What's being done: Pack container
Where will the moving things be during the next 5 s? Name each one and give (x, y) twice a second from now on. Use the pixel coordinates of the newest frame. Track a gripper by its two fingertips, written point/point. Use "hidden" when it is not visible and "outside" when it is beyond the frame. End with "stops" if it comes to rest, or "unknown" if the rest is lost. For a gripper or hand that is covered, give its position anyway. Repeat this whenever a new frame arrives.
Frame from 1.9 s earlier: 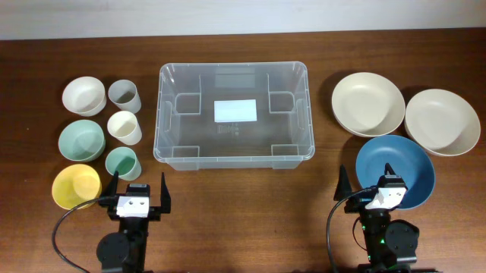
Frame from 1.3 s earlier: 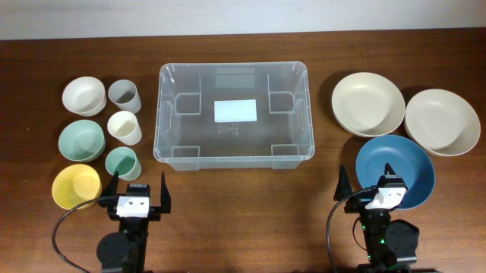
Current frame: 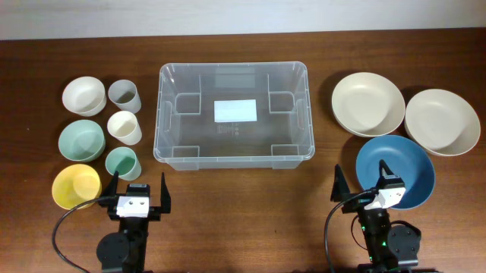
blue bowl: (395, 172) (395, 172) (395, 172) (395, 172) (395, 172) (395, 172) (395, 172) (395, 172) (394, 172) (385, 170) (381, 177)
robot's right gripper: (338, 165)/(377, 162) (359, 155)/(403, 155) (356, 148)/(396, 159) (404, 197)/(427, 237) (396, 192)/(416, 230) (409, 187)/(423, 225) (398, 182)/(411, 218) (396, 190)/(405, 214) (396, 202)/(400, 211) (397, 207)/(397, 207) (398, 215)/(398, 215)

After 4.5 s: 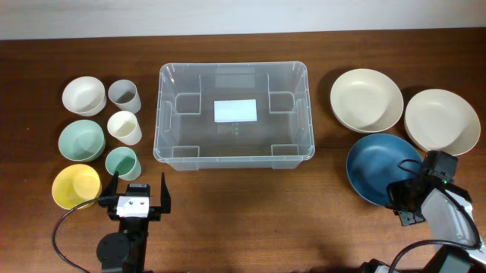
blue bowl: (385, 170) (381, 177) (380, 180) (380, 180) (379, 173) (374, 167) (358, 161) (368, 138) (402, 98) (258, 87) (202, 98)
robot's right gripper: (397, 207)/(397, 207) (398, 215)/(398, 215) (439, 194)/(441, 202) (401, 207)/(407, 221) (393, 201)/(400, 216) (386, 201)/(386, 201) (370, 196)/(370, 196) (382, 175)/(382, 175) (416, 134)/(416, 134) (283, 105)/(283, 105) (241, 107)/(241, 107)

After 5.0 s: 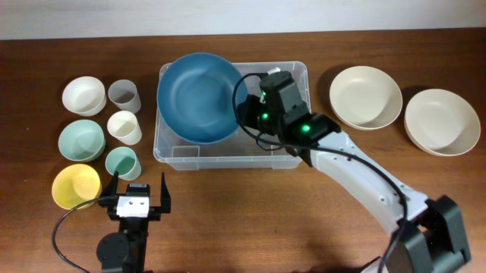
blue bowl: (202, 98) (212, 102) (210, 106) (209, 110) (209, 116) (210, 119) stops
robot's right gripper: (241, 107)/(241, 107) (245, 115)/(245, 115) (242, 119)/(242, 119) (241, 122)/(242, 122) (238, 125)/(241, 127) (230, 124)/(243, 131) (236, 115)/(254, 122) (377, 64)/(405, 95) (432, 119)/(445, 155) (449, 132)/(455, 168) (442, 132)/(449, 166)

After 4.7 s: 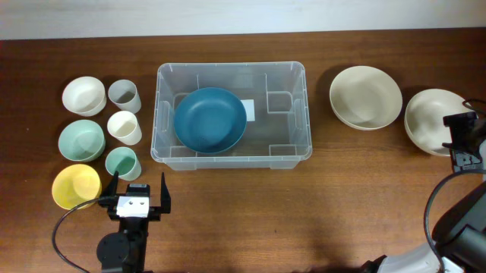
large cream bowl: (442, 122) (442, 122) (442, 122) (439, 118) (480, 120) (457, 68) (350, 77) (242, 85) (217, 94) (211, 103) (209, 108)
robot's right gripper: (449, 127)/(456, 162) (440, 133)/(447, 166) (440, 139)/(444, 156) (450, 152)/(450, 152) (478, 152)/(478, 152) (453, 98)/(453, 98) (307, 81)/(308, 81) (258, 99)/(259, 99) (251, 105)/(251, 105) (246, 109)/(247, 109) (242, 115)/(243, 115)

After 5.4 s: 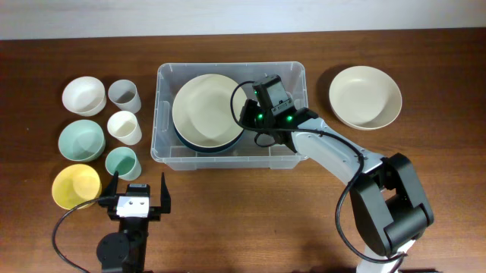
robot's right gripper: (243, 115)/(244, 116) (239, 116)/(243, 118) (240, 116)/(242, 117) (242, 116)/(242, 116) (241, 108)/(241, 108) (242, 111)/(242, 111) (238, 111)/(238, 111) (237, 117)/(237, 117) (238, 110)/(238, 110) (343, 35)/(380, 56) (399, 97)/(424, 126)

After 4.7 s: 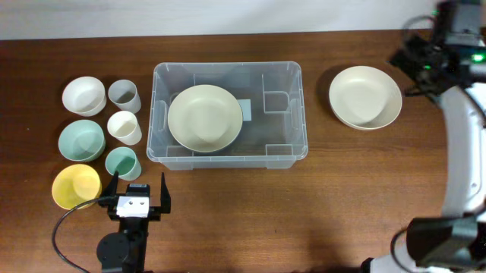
large cream bowl: (365, 98) (365, 98) (365, 98) (365, 98) (355, 96) (353, 65) (300, 38) (238, 82) (200, 107) (203, 112) (205, 116)
robot's right gripper: (402, 59)/(435, 88) (381, 103)/(403, 130) (365, 110)/(385, 136) (365, 111)/(381, 132) (372, 121)/(372, 121) (392, 82)/(392, 82) (313, 61)/(313, 61) (237, 104)/(237, 104) (235, 108)/(235, 108) (234, 112)/(237, 113) (231, 111)/(240, 113)

